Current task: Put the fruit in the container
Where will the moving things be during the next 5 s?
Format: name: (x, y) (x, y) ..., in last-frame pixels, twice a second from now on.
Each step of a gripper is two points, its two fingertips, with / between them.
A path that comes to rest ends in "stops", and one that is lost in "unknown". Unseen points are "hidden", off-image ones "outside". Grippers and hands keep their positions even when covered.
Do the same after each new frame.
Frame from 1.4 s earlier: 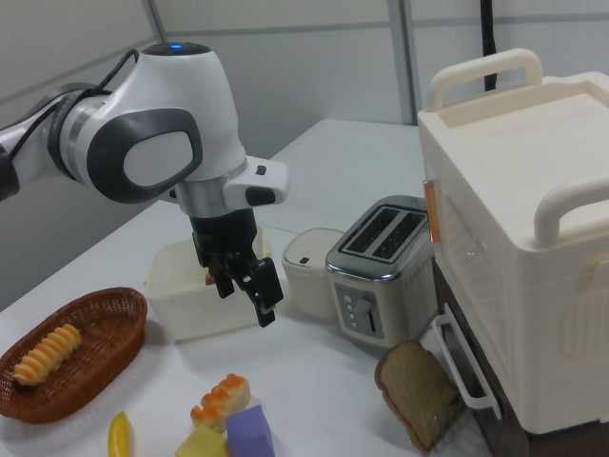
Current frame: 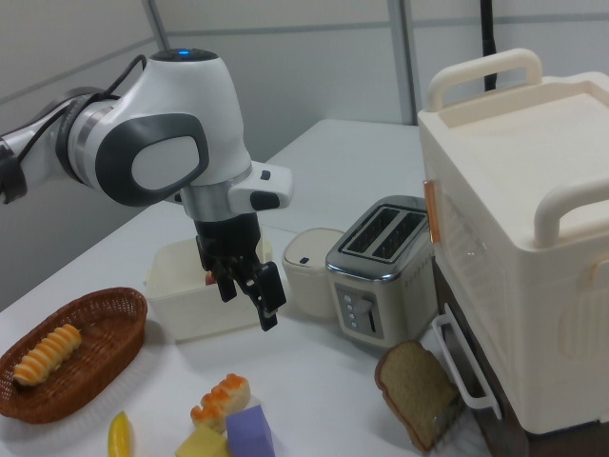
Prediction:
gripper: (269, 326)/(232, 300) (266, 327)/(229, 303) (264, 340)/(225, 317) (228, 386)/(182, 372) (188, 390)/(129, 397) (162, 399)/(105, 416) (172, 413)/(119, 433) (157, 419)/(103, 438) (147, 409)/(92, 429) (129, 433)/(72, 455) (135, 449)/outside

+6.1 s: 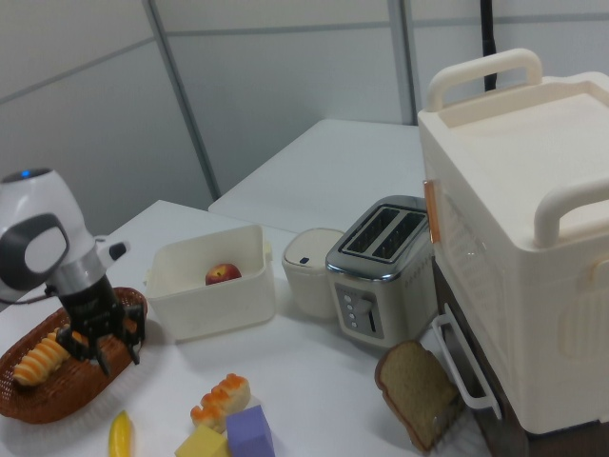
yellow banana: (120, 446) (120, 446) (120, 446) (121, 447) (129, 381) (136, 315) hidden hidden hidden hidden hidden
gripper: (137, 362)/(110, 371) (148, 401)/(95, 416) (135, 444)/outside (138, 454)/outside (135, 425)/(117, 431) (140, 313)/(124, 316) (185, 269)/(175, 265) (204, 262)/(195, 248) (210, 256)/(197, 233) (209, 292)/(185, 276) (250, 320)/(214, 300)

